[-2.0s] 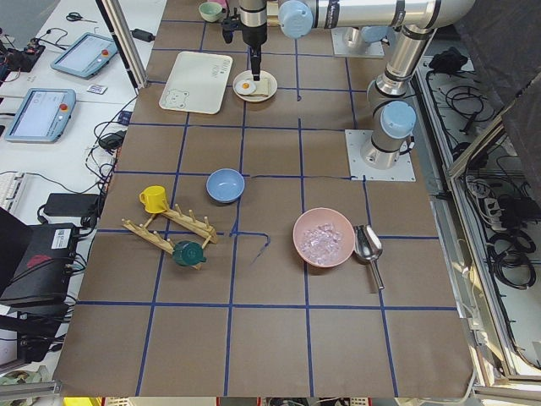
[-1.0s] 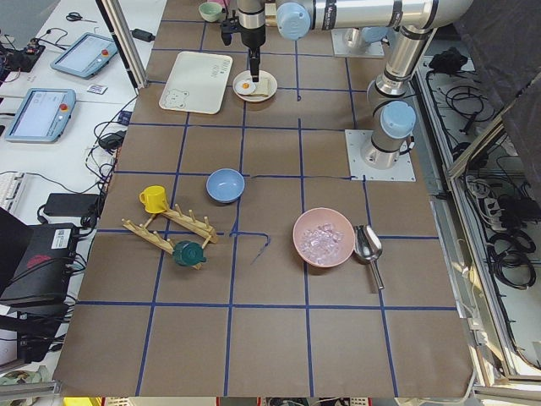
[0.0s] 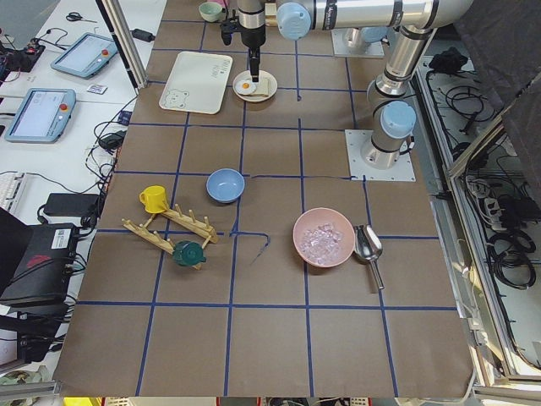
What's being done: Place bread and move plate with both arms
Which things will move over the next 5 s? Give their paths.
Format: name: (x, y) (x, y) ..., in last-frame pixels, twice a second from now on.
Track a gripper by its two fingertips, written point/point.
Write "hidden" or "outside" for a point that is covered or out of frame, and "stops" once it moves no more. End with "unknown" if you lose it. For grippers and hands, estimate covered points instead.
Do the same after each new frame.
robot's right gripper: outside outside outside outside outside (271, 12)/outside (276, 17)/(277, 9) (278, 18)/(278, 12) (278, 16)/(278, 16) (278, 13)/(278, 13) (274, 2)/(274, 1)

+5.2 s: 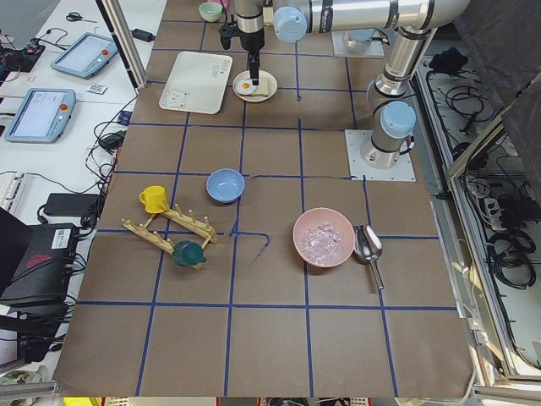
robot's left gripper: (256, 86)/(257, 69) (257, 86)/(257, 69) (257, 86)/(257, 69) (257, 86)/(257, 70) (258, 87)/(258, 70) (259, 88)/(259, 71) (259, 88)/(259, 71) (260, 91)/(259, 74) (262, 96)/(259, 79) (262, 100)/(258, 84) (260, 100)/(257, 87)
robot's right gripper: outside (269, 28)/(269, 28) (260, 63)/(260, 62) (258, 71)/(258, 70) (260, 75)/(260, 74) (257, 78)/(259, 71) (248, 58)/(248, 47) (256, 11)/(255, 0) outside stops

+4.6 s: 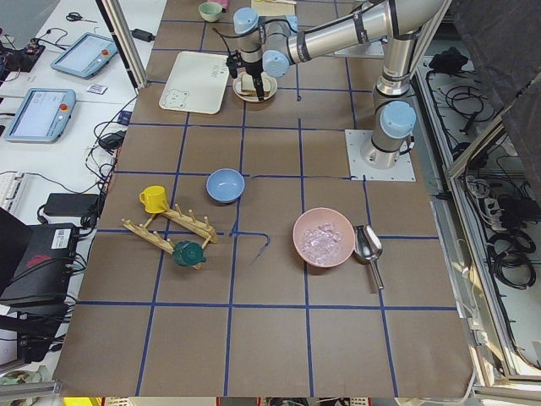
white round plate: (255, 85) (255, 85) (255, 85) (255, 85) (255, 85) (250, 82) (243, 76) (229, 71) (212, 75) (196, 78) (196, 78)
plain bread slice: (255, 83) (255, 83) (255, 83) (255, 83) (255, 83) (251, 79) (244, 73) (236, 67) hidden hidden hidden
robot's left gripper: (262, 101)/(258, 85) (259, 100)/(257, 88) (255, 105)/(255, 94) (256, 108)/(257, 98) (256, 107)/(256, 100) (250, 98)/(250, 97) (243, 90)/(243, 90) (230, 85)/(230, 84) (205, 83)/(205, 82) (193, 93)/(194, 91) (194, 98)/(196, 86)

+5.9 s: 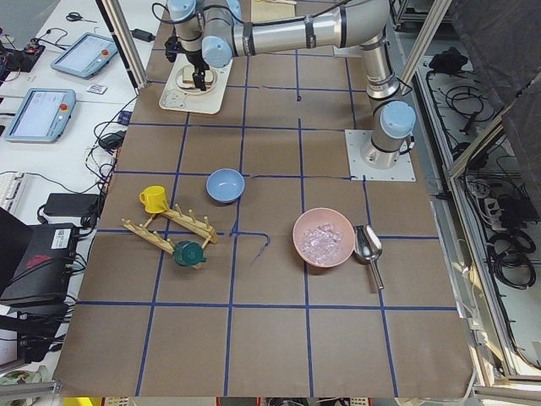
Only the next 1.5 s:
robot's left gripper: (205, 91)/(208, 72) (233, 91)/(235, 73) (251, 82)/(252, 65) (258, 82)/(260, 64)

